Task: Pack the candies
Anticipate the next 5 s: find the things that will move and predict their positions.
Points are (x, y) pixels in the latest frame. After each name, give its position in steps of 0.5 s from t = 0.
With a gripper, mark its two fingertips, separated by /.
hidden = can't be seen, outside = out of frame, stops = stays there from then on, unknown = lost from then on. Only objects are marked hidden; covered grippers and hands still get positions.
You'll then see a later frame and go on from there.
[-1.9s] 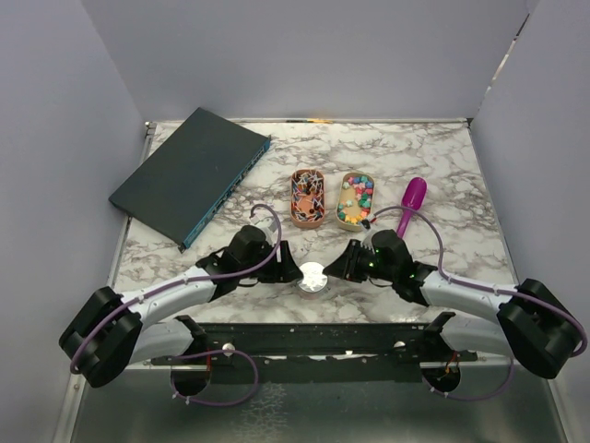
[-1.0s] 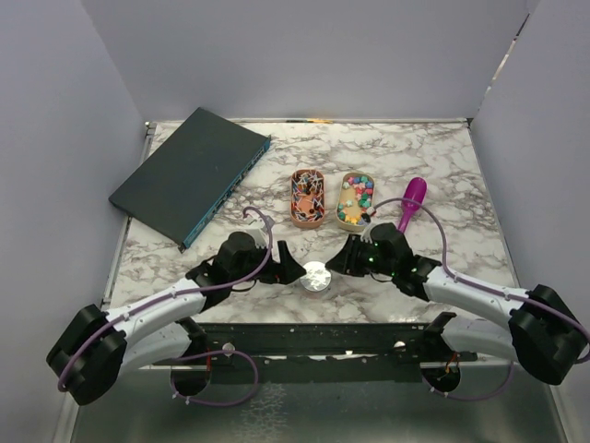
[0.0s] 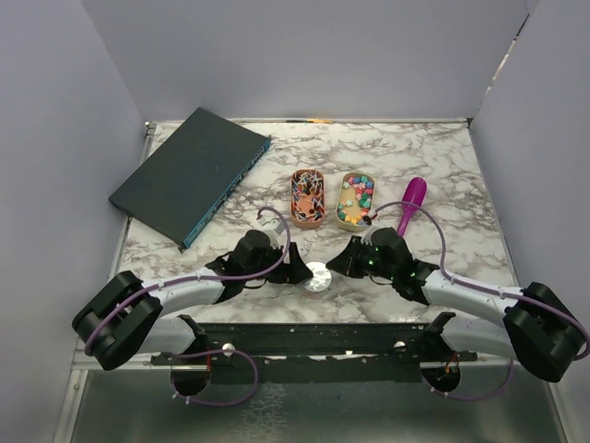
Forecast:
round jar with silver lid: (316, 278) (316, 278) (316, 278) (316, 278) (317, 278) (316, 279) (316, 279) (318, 278) (323, 277) (327, 275) (329, 274)
robot's left gripper: (293, 271)/(312, 273) (290, 263)/(310, 266) (287, 256)/(307, 259) (285, 256)/(307, 259) (286, 258)/(309, 263) (290, 279)/(316, 293) (282, 283)/(307, 301) (299, 282)/(323, 304) (309, 282)/(332, 305) (313, 271)/(337, 290) (319, 271)/(340, 288)
robot's right gripper: (328, 265)/(330, 265) (328, 238)/(328, 238) (326, 270)/(326, 270) (322, 270)/(322, 270) (325, 262)/(327, 261) (332, 256)/(337, 255) (338, 263)/(343, 261) (339, 263)/(344, 262) stops

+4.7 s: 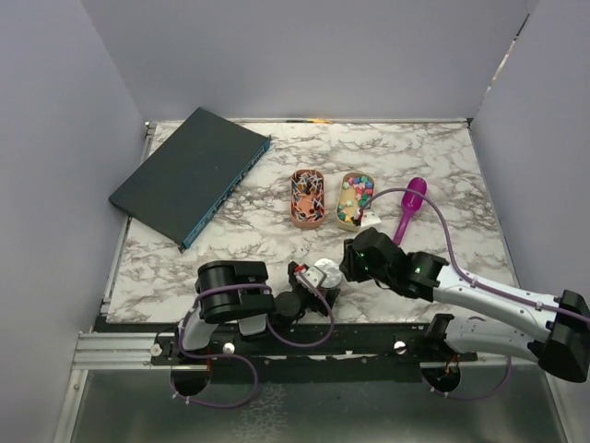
robot's left gripper: (315, 270)/(340, 289) (322, 271)/(342, 289) (326, 271)/(345, 290) stops
robot's right gripper: (341, 266)/(349, 264) (336, 261)/(345, 259) (336, 254)/(343, 252) (337, 259)/(341, 258) (345, 264)/(346, 264) (348, 289)/(349, 289) (343, 252)/(350, 250) (335, 250)/(341, 248) (332, 256)/(337, 254) (341, 261)/(343, 260) (347, 275)/(349, 275)

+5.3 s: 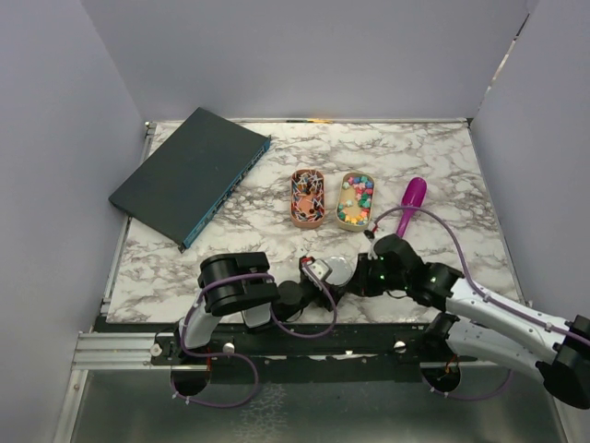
round jar with silver lid: (337, 272) (336, 272) (336, 272) (338, 274) (339, 276) (338, 276) (332, 265) (332, 261) stops
robot's left gripper: (328, 268)/(346, 286) (328, 268)/(347, 286) (328, 268)/(347, 286) (328, 268)/(347, 286) (331, 271)/(349, 290) (330, 271)/(348, 290) (323, 262)/(343, 277) (321, 257)/(344, 272) (311, 259)/(336, 275) (299, 262)/(325, 279) (291, 236)/(322, 250)
robot's right gripper: (346, 286)/(348, 286) (339, 253)/(348, 251) (333, 253)/(342, 250) (334, 255)/(338, 254) (343, 262)/(346, 261) (348, 268)/(349, 268) (352, 288)/(352, 288) (359, 276)/(362, 276) (359, 267)/(365, 267) (359, 255)/(370, 254) (360, 241)/(375, 241)

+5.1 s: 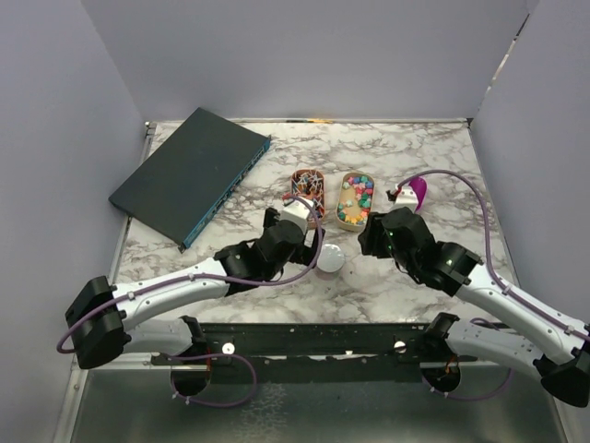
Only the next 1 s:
robot's left gripper: (287, 230)/(318, 244) (244, 189)/(278, 193) (215, 190)/(249, 188)
robot's right gripper: (360, 236)/(377, 236) (372, 208)/(395, 211) (387, 192)/(409, 194)

